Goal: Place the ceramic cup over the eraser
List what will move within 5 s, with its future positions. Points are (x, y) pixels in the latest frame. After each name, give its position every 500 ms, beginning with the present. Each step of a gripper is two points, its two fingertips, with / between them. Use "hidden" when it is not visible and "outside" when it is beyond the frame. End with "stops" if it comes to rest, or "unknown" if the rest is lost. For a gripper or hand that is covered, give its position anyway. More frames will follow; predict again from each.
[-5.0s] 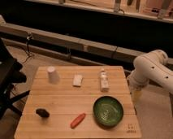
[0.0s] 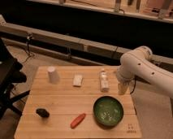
robot's right gripper: (120, 94)/(114, 75) (116, 92)/(110, 73) (113, 90)/(106, 72) (110, 88)/(102, 70) (106, 87)/(97, 69) (105, 85)/(95, 68) (101, 84)/(91, 66) (96, 82)/(86, 65) (92, 81)/(81, 64) (89, 79)/(78, 63) (86, 78)/(74, 62)

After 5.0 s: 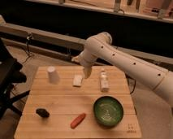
robot's right gripper: (86, 78)/(74, 62) (82, 77)/(70, 62) (80, 77)/(68, 62) (78, 76)/(66, 61) (76, 76)/(64, 61) (74, 76)/(62, 62) (73, 76)/(61, 62) (72, 76)/(60, 62) (71, 76)/(58, 63) (70, 76)/(58, 63) (69, 76)/(56, 64)

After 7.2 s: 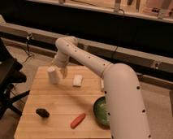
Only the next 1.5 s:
robot's right gripper: (64, 79)/(51, 69) (64, 80)/(50, 70) (63, 81)/(50, 71) (63, 74)/(48, 66)

